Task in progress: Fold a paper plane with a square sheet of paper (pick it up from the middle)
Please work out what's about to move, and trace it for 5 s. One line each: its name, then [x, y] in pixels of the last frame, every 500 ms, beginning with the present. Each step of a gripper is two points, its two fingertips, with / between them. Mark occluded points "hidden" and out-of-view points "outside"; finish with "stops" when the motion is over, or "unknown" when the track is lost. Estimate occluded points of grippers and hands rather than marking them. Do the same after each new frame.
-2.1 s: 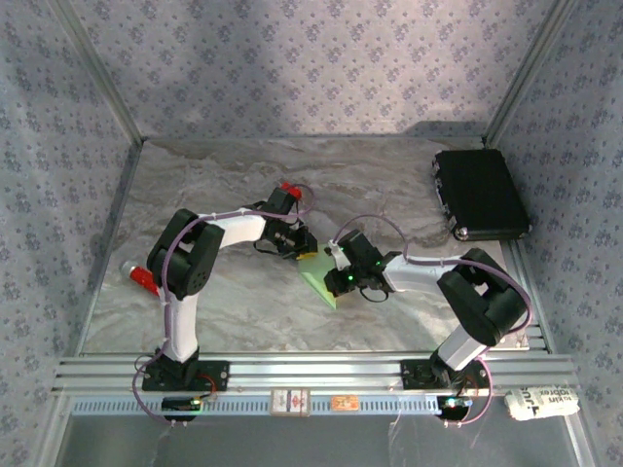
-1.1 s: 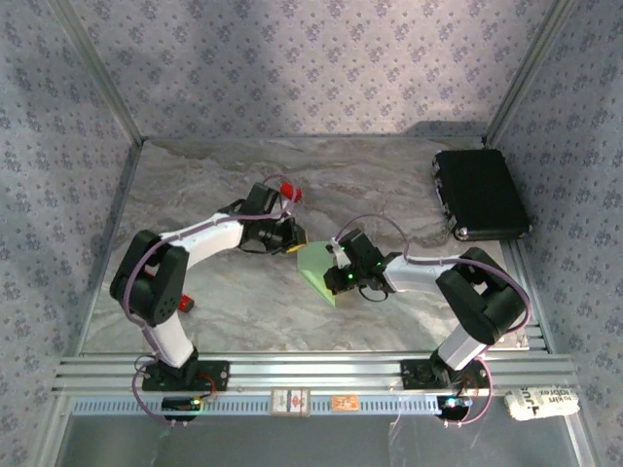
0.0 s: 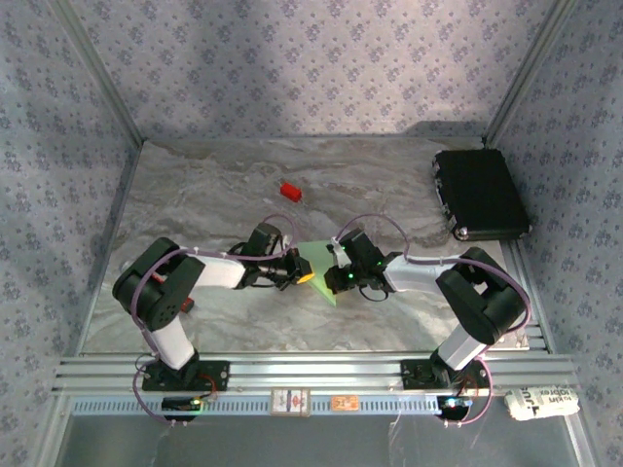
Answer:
robot's right gripper: [328, 281]/[328, 281] [328, 281]/[328, 281] [328, 274]/[338, 272] [320, 281]/[321, 281] [309, 291]/[309, 291] [313, 293]/[313, 293] [318, 294]/[319, 293] [319, 293]/[321, 293] [317, 289]/[319, 289] [322, 295]/[324, 295] [329, 302]/[330, 302]

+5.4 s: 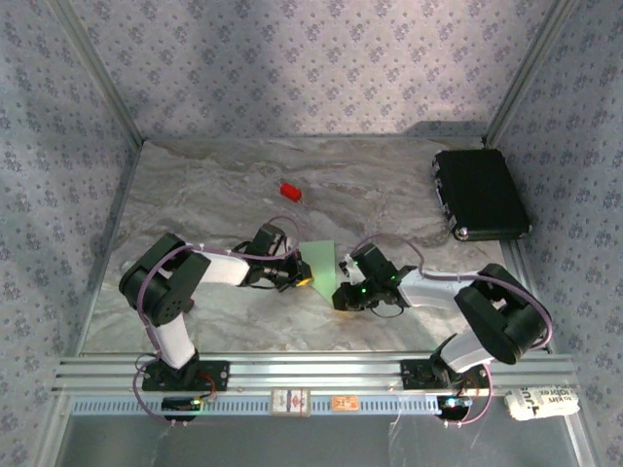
robot's left gripper: [312, 278]/[312, 278] [312, 278]/[312, 278] [312, 277]/[312, 277] [312, 274]/[312, 274] [316, 284]/[316, 284] [307, 276]/[307, 276] [298, 270]/[298, 270] [291, 261]/[292, 260] [312, 277]/[312, 277] stops
robot's right gripper: [334, 305]/[335, 305] [326, 292]/[328, 292] [323, 296]/[324, 296] [322, 295]/[322, 296] [322, 295]/[322, 295] [322, 295]/[322, 295] [322, 295]/[322, 295] [323, 295]/[323, 295] [323, 295]/[324, 295] [313, 283]/[313, 283] [319, 290]/[319, 290]

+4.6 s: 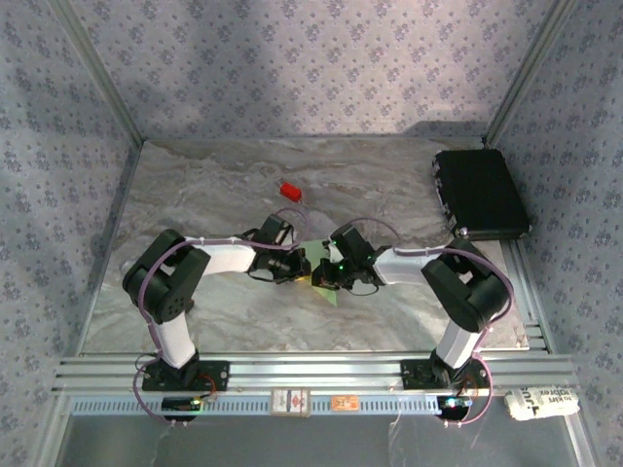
robot's left gripper: [310, 275]/[310, 275] [311, 276]/[312, 276] [312, 276]/[312, 276] [312, 276]/[312, 276] [310, 271]/[310, 271] [322, 278]/[323, 278] [315, 279]/[316, 279] [297, 268]/[298, 267] [288, 263]/[291, 261] [291, 259]/[297, 255] [292, 260]/[298, 254]
robot's right gripper: [312, 284]/[312, 284] [322, 292]/[322, 292] [335, 302]/[336, 302] [338, 288]/[339, 289] [331, 296]/[331, 296] [330, 295]/[330, 295] [330, 294]/[330, 294] [330, 294]/[330, 294] [334, 275]/[336, 276] [329, 263]/[336, 265] [331, 267]/[334, 267]

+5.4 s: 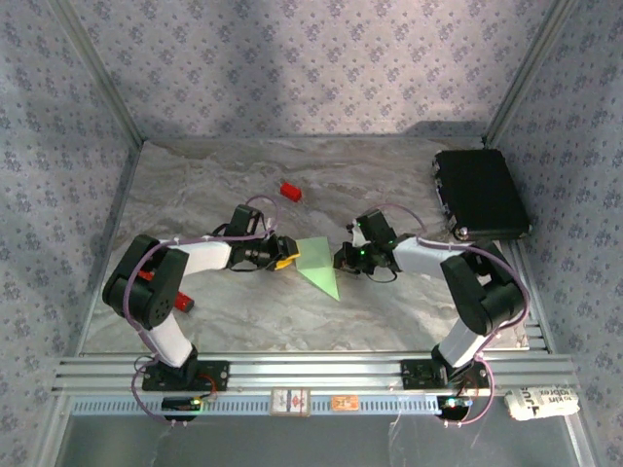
robot's left gripper: [291, 260]/[299, 254] [292, 262]/[302, 253] [303, 253]/[304, 251] [299, 244]/[299, 244] stops
robot's right gripper: [334, 265]/[334, 265] [337, 265]/[337, 265] [337, 264]/[339, 265] [336, 258]/[350, 259] [340, 261]/[356, 256] [321, 281]/[333, 270] [321, 278]/[331, 269] [324, 274]/[329, 270] stops

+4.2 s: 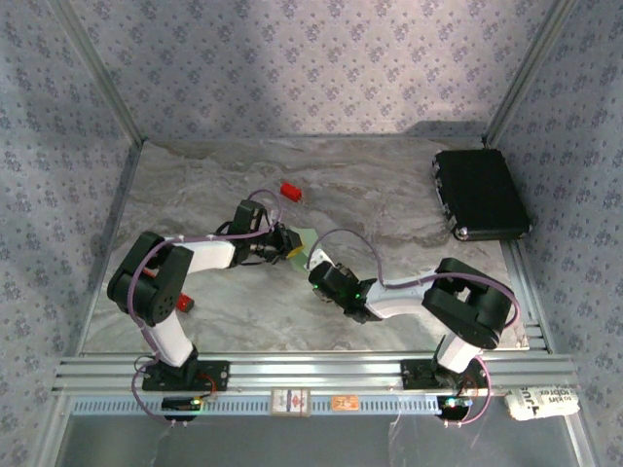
robot's right gripper: [325, 274]/[328, 271] [324, 271]/[327, 269] [324, 271]/[327, 269] [324, 271]/[325, 270] [323, 271]/[323, 271] [318, 271]/[318, 271] stops

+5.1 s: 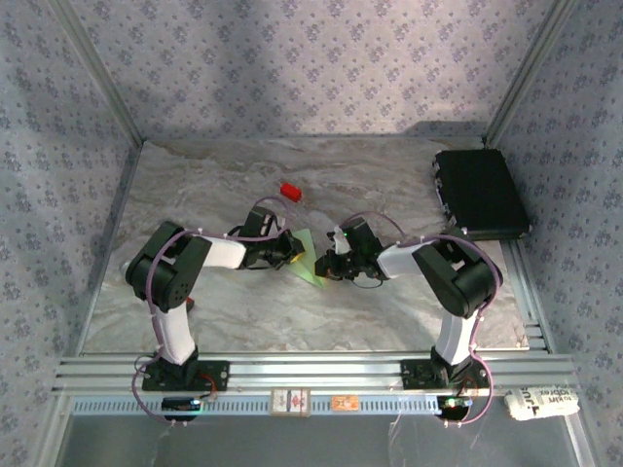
robot's right gripper: [313, 273]/[314, 273] [313, 273]/[314, 273] [313, 273]/[315, 273] [315, 275]/[317, 276] [316, 277]/[317, 277] [317, 279]/[318, 279] [319, 282]/[320, 283] [321, 285]/[322, 285] [322, 287]/[323, 287] [322, 288]/[324, 288] [325, 291]/[325, 291]

